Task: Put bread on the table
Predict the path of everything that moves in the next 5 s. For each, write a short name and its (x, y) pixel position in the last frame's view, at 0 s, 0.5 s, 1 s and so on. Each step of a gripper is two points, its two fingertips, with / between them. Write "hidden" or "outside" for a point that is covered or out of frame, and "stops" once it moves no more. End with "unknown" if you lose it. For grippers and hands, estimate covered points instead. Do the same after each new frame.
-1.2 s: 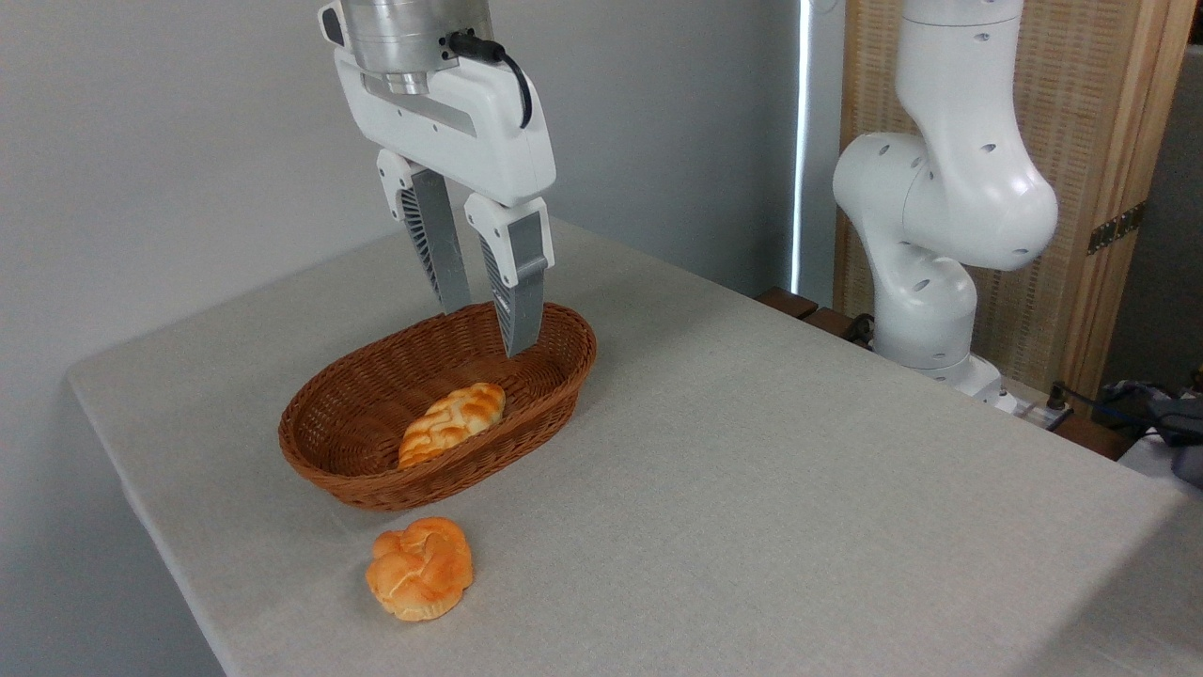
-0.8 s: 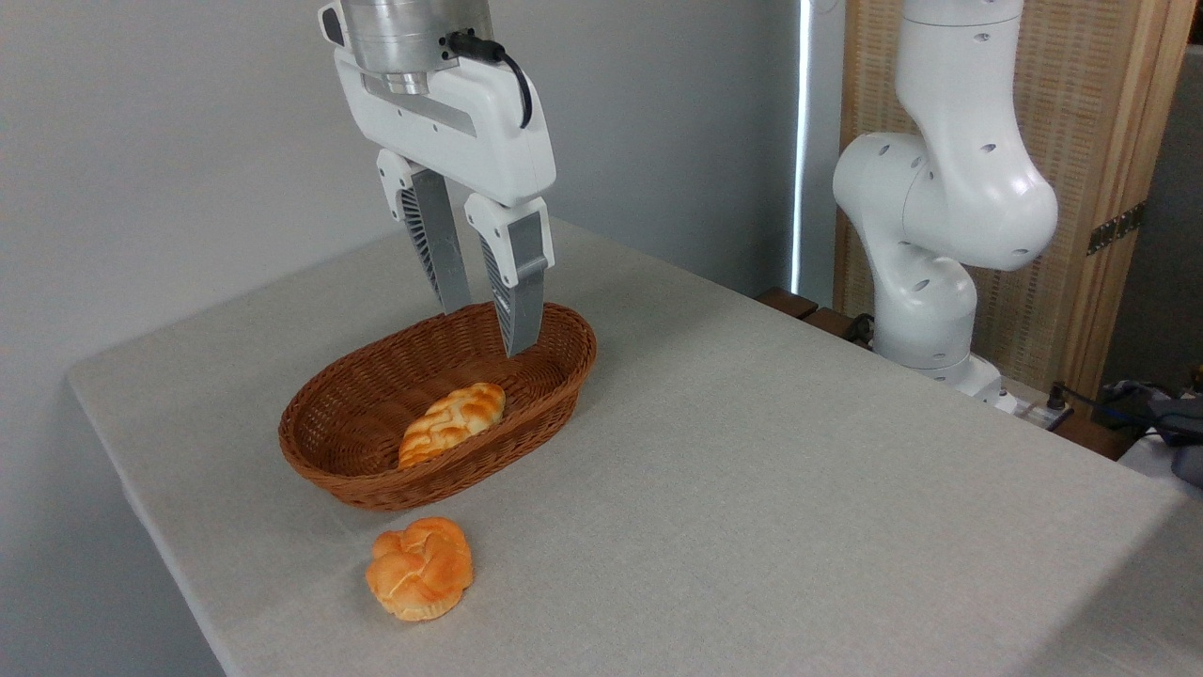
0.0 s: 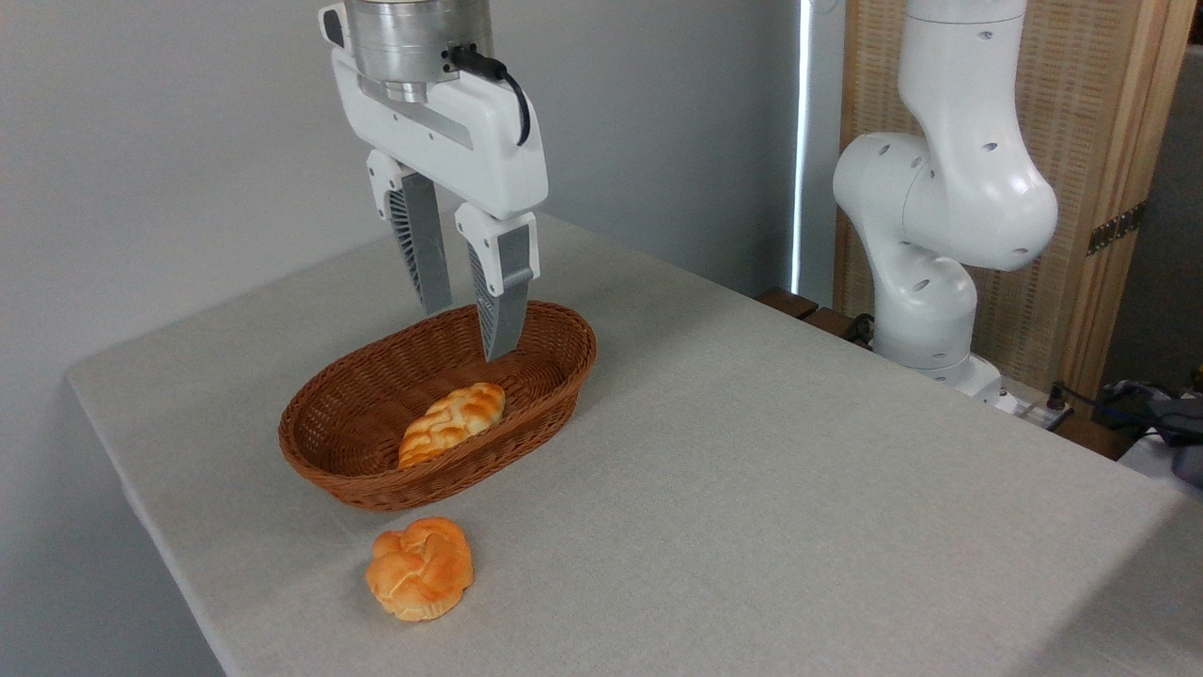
robot gripper: (436, 312)/(498, 357) (429, 324)/(493, 360) (429, 357)/(496, 386) (441, 393)/(505, 423) (444, 412)/(506, 440) (445, 417)/(502, 443) (453, 420)/(496, 439) (456, 421)/(493, 438) (458, 423)/(491, 440) (463, 419)/(492, 436) (469, 415)/(495, 430)

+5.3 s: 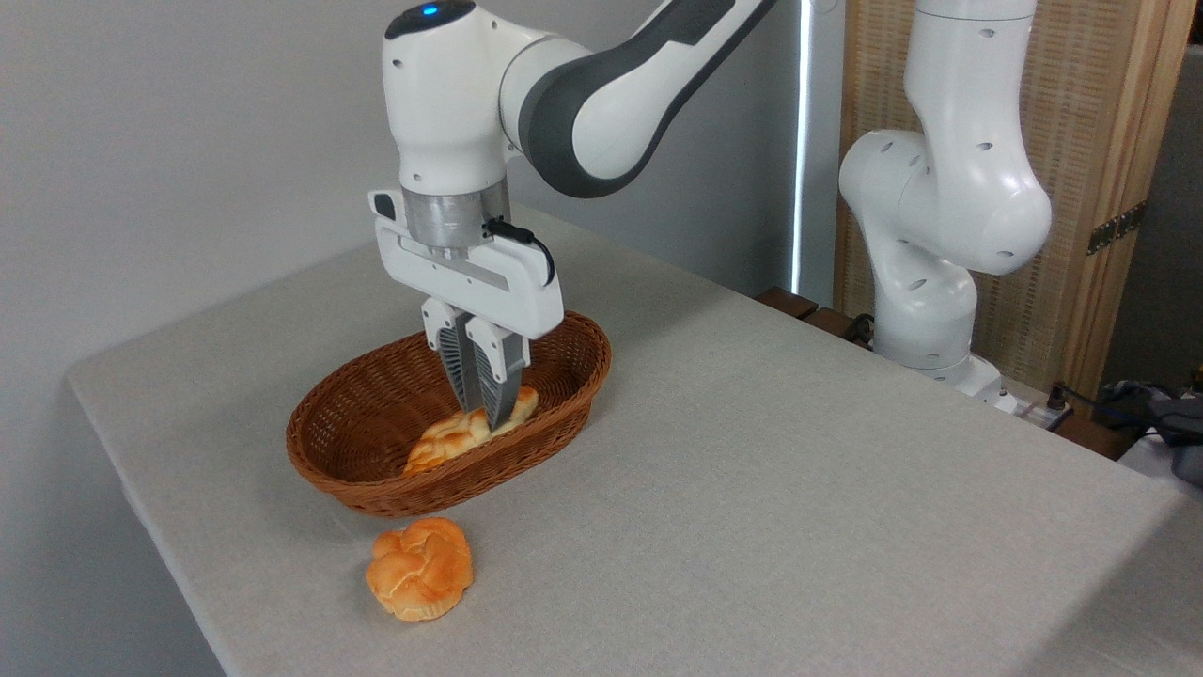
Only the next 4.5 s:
braided bread loaf: (470, 434) (495, 428) (520, 421) (545, 414) (598, 473) (650, 533) (666, 558) stops
robot gripper: (472, 412)/(496, 427) (497, 402)/(522, 416) (523, 392)/(548, 406) (549, 382)/(573, 395) (569, 408)/(602, 425) (590, 433)/(630, 454) (566, 421)/(618, 450) (496, 352)/(559, 391) (457, 297)/(516, 338) (442, 290)/(503, 332)

